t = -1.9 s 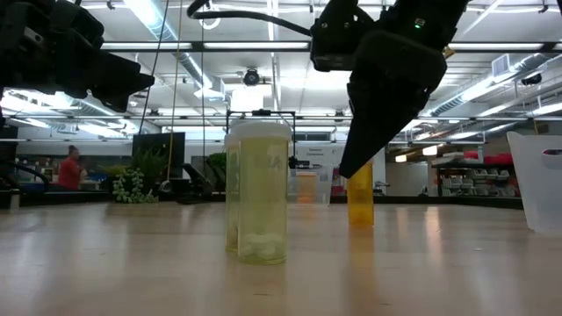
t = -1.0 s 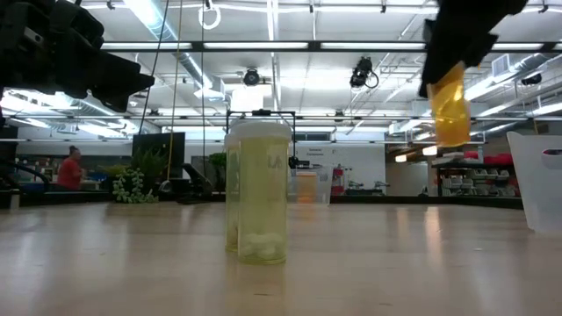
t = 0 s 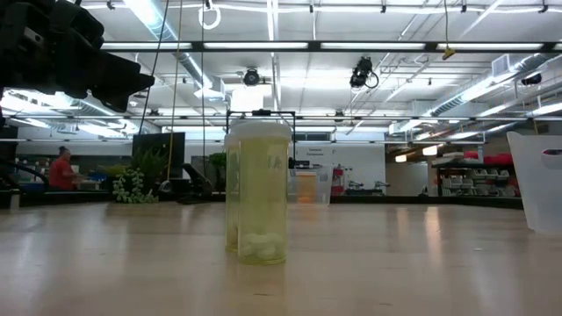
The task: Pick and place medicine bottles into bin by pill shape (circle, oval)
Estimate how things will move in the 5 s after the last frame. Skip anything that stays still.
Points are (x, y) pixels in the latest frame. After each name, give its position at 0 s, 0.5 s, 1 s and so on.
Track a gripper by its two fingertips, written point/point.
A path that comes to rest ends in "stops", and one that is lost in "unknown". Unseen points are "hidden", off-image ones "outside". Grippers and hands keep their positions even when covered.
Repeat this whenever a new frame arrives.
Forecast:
robot's right gripper: outside outside outside outside outside outside outside outside (532, 49)/(526, 77) (408, 68)/(412, 96) (339, 19)/(348, 68)

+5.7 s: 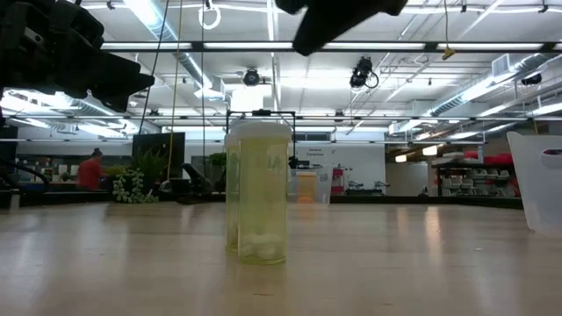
robot's right gripper: (284, 6)/(299, 50) (320, 36)/(325, 65) (316, 40)/(323, 66) (320, 46)/(326, 69) (315, 56)/(322, 75) (315, 56)/(323, 76) (321, 54)/(328, 76) (324, 52)/(329, 76) (261, 19)/(281, 54) outside/(259, 28) outside/(264, 30)

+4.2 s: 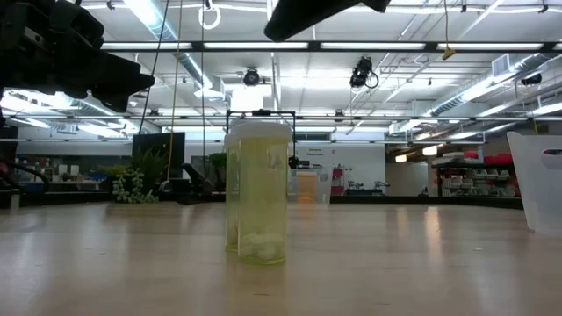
yellow bottle with oval pills: (263, 193) (263, 193) (263, 193) (265, 193) (267, 193) (299, 191) (306, 193) (361, 140) (415, 88) (483, 50) (559, 22)
robot's right gripper: outside/(270, 39) outside/(259, 27) outside/(266, 26) (209, 79)/(242, 92) (236, 117)/(262, 117) (271, 140)/(290, 134) (288, 154)/(303, 148) (291, 163)/(301, 160) (360, 91)/(363, 99) outside/(498, 12) outside

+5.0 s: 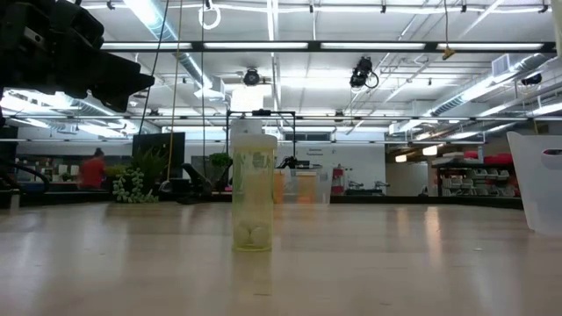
robot's right gripper: outside outside outside outside outside outside outside outside outside outside (554, 63)/(548, 87)

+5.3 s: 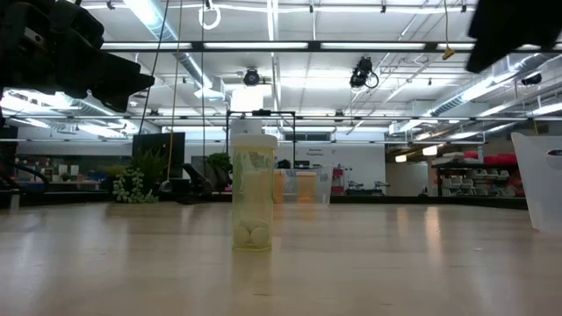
yellow bottle with round pills: (253, 192) (253, 192) (253, 192) (253, 192) (272, 181) (290, 169) (309, 158) (417, 103) (524, 48) hidden hidden
robot's right gripper: (476, 38)/(473, 71) (366, 9)/(368, 51) (238, 47)/(256, 69) (203, 90)/(222, 103) (233, 150)/(247, 152) (235, 153)/(245, 155) (284, 119)/(289, 127) (412, 66)/(404, 83) (503, 15)/(486, 36) outside outside

